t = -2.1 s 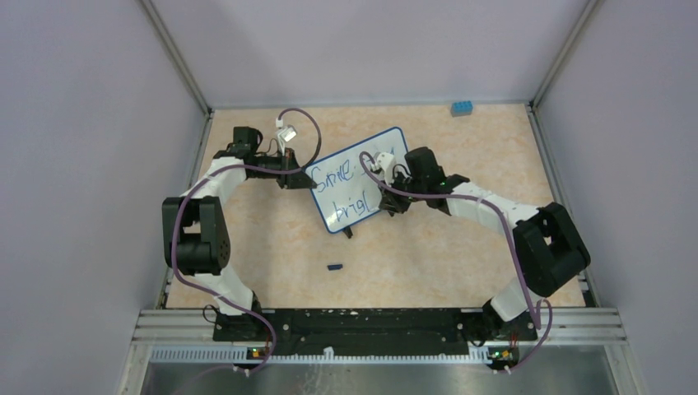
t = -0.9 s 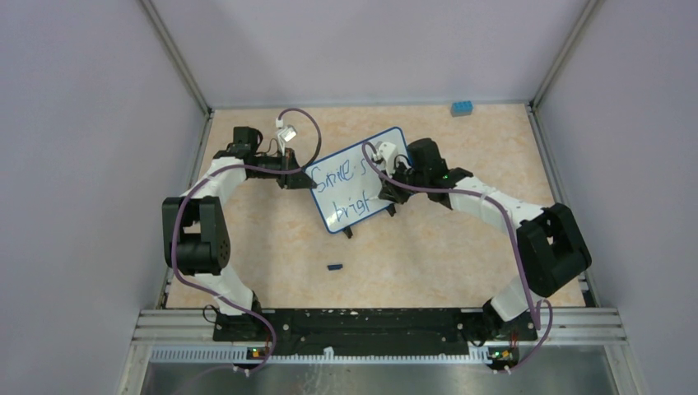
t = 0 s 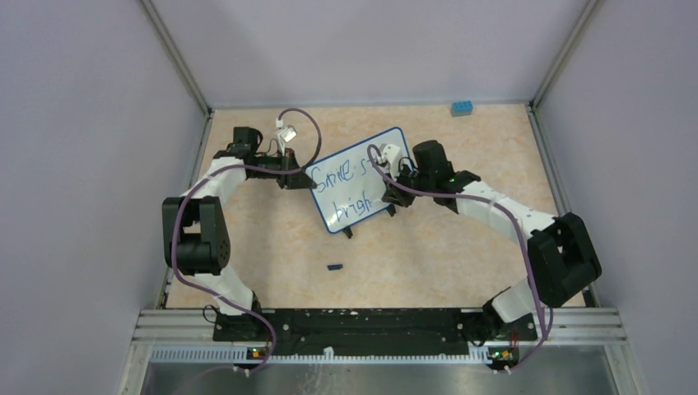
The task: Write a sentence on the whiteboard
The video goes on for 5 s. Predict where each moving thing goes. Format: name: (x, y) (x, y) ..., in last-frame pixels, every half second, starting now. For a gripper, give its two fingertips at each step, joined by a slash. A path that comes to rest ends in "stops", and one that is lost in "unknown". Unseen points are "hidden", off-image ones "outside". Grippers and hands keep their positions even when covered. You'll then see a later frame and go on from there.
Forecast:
white marker pen: (387, 200) (387, 197) (390, 193) (391, 190) (391, 187) (390, 188) (393, 196) (396, 193) stops
robot's right gripper: (384, 197)/(385, 195) (384, 193)/(385, 192) (385, 191)/(386, 189) (392, 188)/(393, 186) (387, 181)/(388, 179) (386, 180)/(387, 178) (390, 197)/(391, 195) (393, 197)/(394, 195) (394, 186)/(395, 185) stops

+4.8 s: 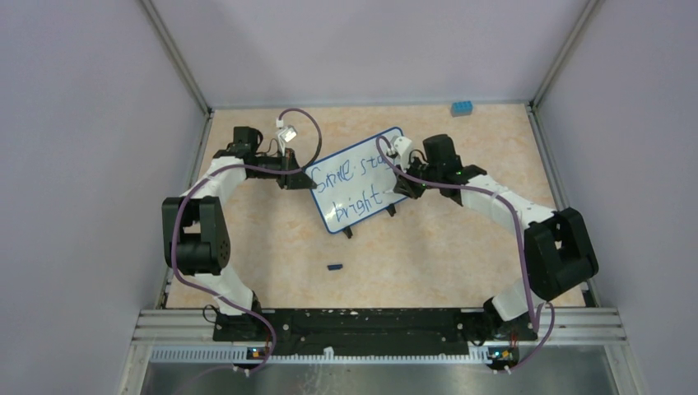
white marker pen: (399, 191) (398, 186) (397, 187) (396, 199) (397, 200) (399, 201) (398, 204) (388, 213) (378, 224) stops
blue marker cap: (335, 266) (335, 266) (335, 266) (335, 266) (335, 266) (335, 266) (341, 254) (351, 235) stops
robot's left gripper: (317, 185)/(317, 185) (309, 178)/(314, 181) (268, 164)/(277, 171) (311, 237)/(312, 253) (331, 257)/(331, 271) (338, 261)/(337, 269) (346, 260)/(346, 260) (350, 231)/(350, 231) stops
robot's right gripper: (396, 188)/(397, 186) (394, 179)/(395, 178) (393, 182)/(393, 181) (391, 196)/(392, 195) (398, 196)/(399, 195) (401, 196)/(402, 195) (394, 201)/(394, 201) (383, 215)/(384, 215) (380, 221)/(380, 220) stops

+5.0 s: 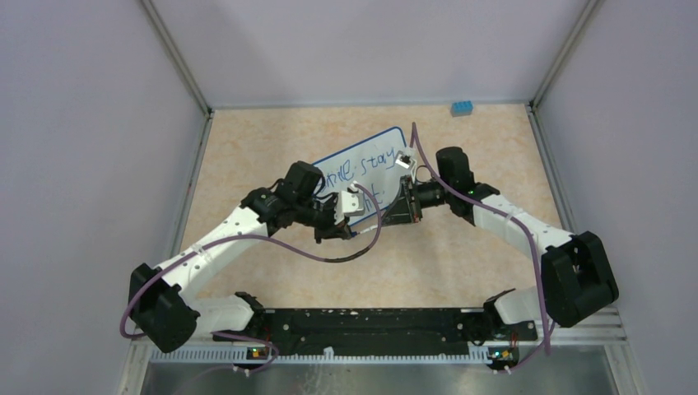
white marker pen: (375, 226) (374, 227) (375, 226) (377, 223) (376, 215) (378, 202) (375, 207) (373, 210) (372, 213) stops
blue marker cap: (351, 234) (352, 235) (355, 234) (358, 230) (359, 220) (357, 207) (353, 213) (351, 218) stops
robot's left gripper: (351, 236)/(351, 236) (351, 237)/(351, 237) (353, 238)/(353, 238) (361, 230)/(361, 230) (365, 212)/(367, 221) (347, 191)/(352, 209) (347, 210)/(349, 223) (354, 225)/(354, 226) (356, 229)/(356, 229) stops
robot's right gripper: (379, 222)/(379, 221) (378, 223)/(378, 222) (377, 223)/(377, 222) (374, 221)/(375, 220) (371, 213)/(371, 212) (372, 200)/(372, 200) (370, 206)/(370, 205) (369, 209)/(369, 209) stops

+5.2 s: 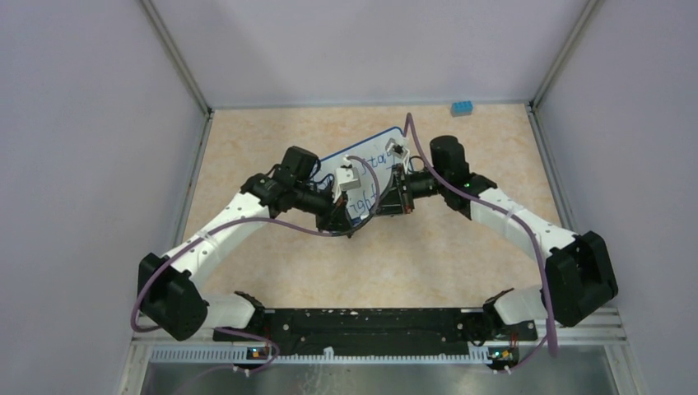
white marker pen: (370, 215) (372, 202) (356, 229) (361, 236) (367, 227) (374, 218) (410, 199) (448, 200) (487, 202) (494, 202) (494, 202)
blue marker cap: (352, 223) (347, 205) (334, 218) (341, 221) (348, 211) (355, 200) (396, 179) (437, 181) (479, 183) (486, 185) (486, 184)
robot's left gripper: (355, 228)/(355, 229) (341, 207)/(341, 209) (328, 210)/(327, 211) (338, 210)/(337, 211) (342, 211)/(341, 212) (348, 196)/(331, 220) (337, 182)/(339, 218) (275, 153)/(299, 167) (264, 178)/(287, 183) stops
robot's right gripper: (369, 213)/(369, 212) (383, 209)/(386, 196) (370, 231)/(372, 219) (357, 239)/(359, 230) (354, 236)/(355, 233) (360, 227)/(360, 227) (420, 173)/(421, 173) (475, 185)/(476, 184) (490, 198)/(491, 198) (488, 200)/(494, 199) (479, 202)/(502, 199)

